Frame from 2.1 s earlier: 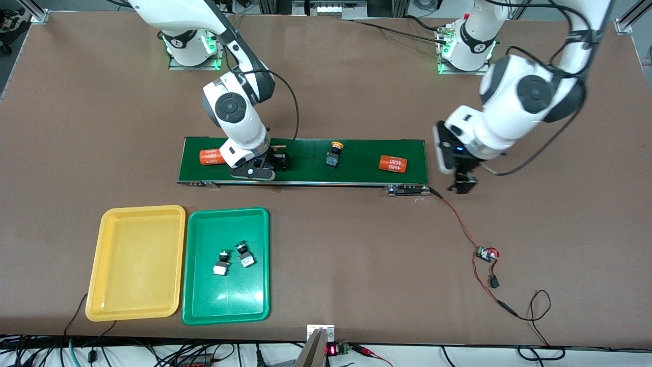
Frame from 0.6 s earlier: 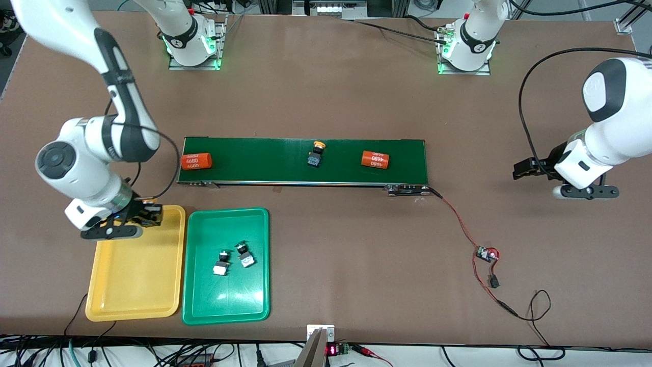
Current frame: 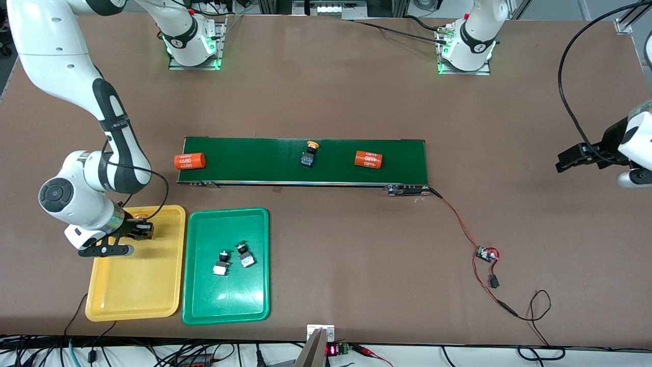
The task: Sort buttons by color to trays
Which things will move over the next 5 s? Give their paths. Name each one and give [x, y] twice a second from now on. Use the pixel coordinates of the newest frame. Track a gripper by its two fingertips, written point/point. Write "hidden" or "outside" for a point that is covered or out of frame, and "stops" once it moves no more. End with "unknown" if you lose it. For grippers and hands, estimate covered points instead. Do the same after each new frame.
yellow-capped push button: [310, 154] [303, 154] [297, 154] [290, 154] [283, 154] [277, 153] [271, 153] [266, 153] [263, 154] [258, 156] [226, 172]
orange cylinder with white print: [189, 161] [182, 161] [178, 161] hidden [169, 166] stops
orange cylinder with white print: [368, 160] [361, 159] [355, 159] [348, 159] [342, 159] [336, 159] [329, 159] [323, 159] [316, 159] [310, 159] [304, 158]
robot's left gripper: [558, 169]/[596, 166] [572, 156]/[613, 152] [565, 162]/[604, 158] [567, 160]/[606, 156] [569, 159]/[609, 157] [570, 158]/[612, 155] [579, 148]/[623, 146] [587, 146]/[628, 144] [585, 146]/[626, 144] [573, 145]/[614, 145] [569, 149]/[610, 148]
robot's right gripper: [136, 237]/[148, 236] [130, 238]/[151, 238] [131, 229]/[160, 229] [178, 176]/[208, 179] [215, 154]/[245, 158] [240, 150]/[267, 157] [240, 152]/[265, 161] [241, 152]/[266, 162] [245, 156]/[267, 164] [252, 160]/[262, 163] [215, 183]/[228, 184]

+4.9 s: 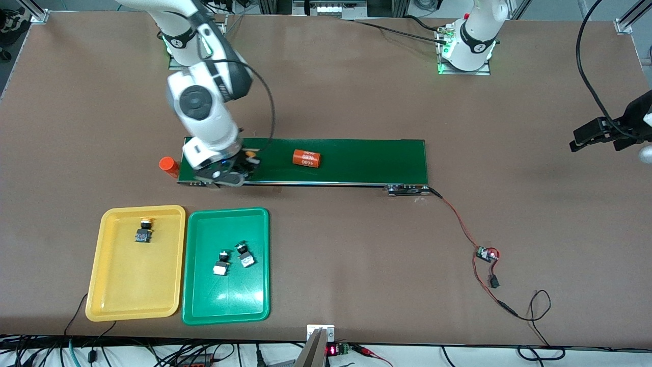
yellow-capped push button: [248, 161] [161, 207] [161, 228] [162, 231] stops
orange cylinder with white print: [306, 158] [299, 158] [293, 157] [288, 157] [282, 157] [276, 157] [270, 157] [265, 157] [258, 157] [252, 157] [246, 156]
robot's left gripper: [572, 148]/[612, 148] [565, 145]/[605, 145] [562, 145]/[602, 143] [562, 144]/[602, 142] [561, 143]/[601, 141] [561, 142]/[600, 140] [558, 142]/[597, 140] [560, 140]/[600, 138] [560, 139]/[600, 137] stops
robot's right gripper: [235, 173]/[247, 175] [153, 218]/[167, 216] [154, 239]/[167, 236] [148, 239]/[160, 237] [144, 239]/[165, 235] [135, 242]/[164, 236] [97, 202]/[132, 195] [68, 139]/[107, 133] [59, 118]/[99, 114] [64, 120]/[103, 116] [66, 124]/[105, 120]

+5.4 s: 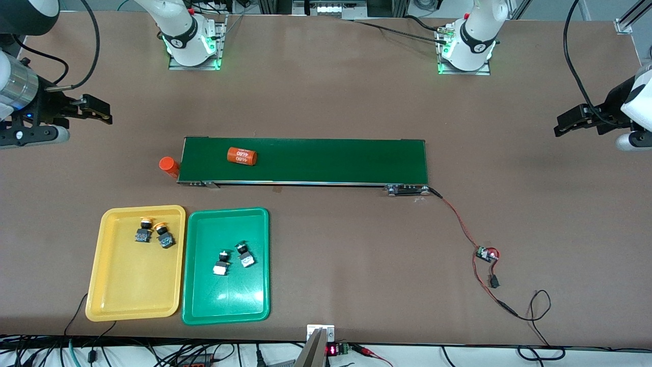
orange cylinder with white print: [241, 156] [235, 156] [229, 156] [224, 156] [218, 156] [212, 156] [205, 156] [198, 156] [193, 155] [187, 155] [181, 151]
robot's right gripper: [69, 125]/[109, 121] [62, 125]/[101, 122] [68, 126]/[108, 122] [66, 126]/[106, 122] [60, 125]/[100, 123] [55, 125]/[94, 123] stops

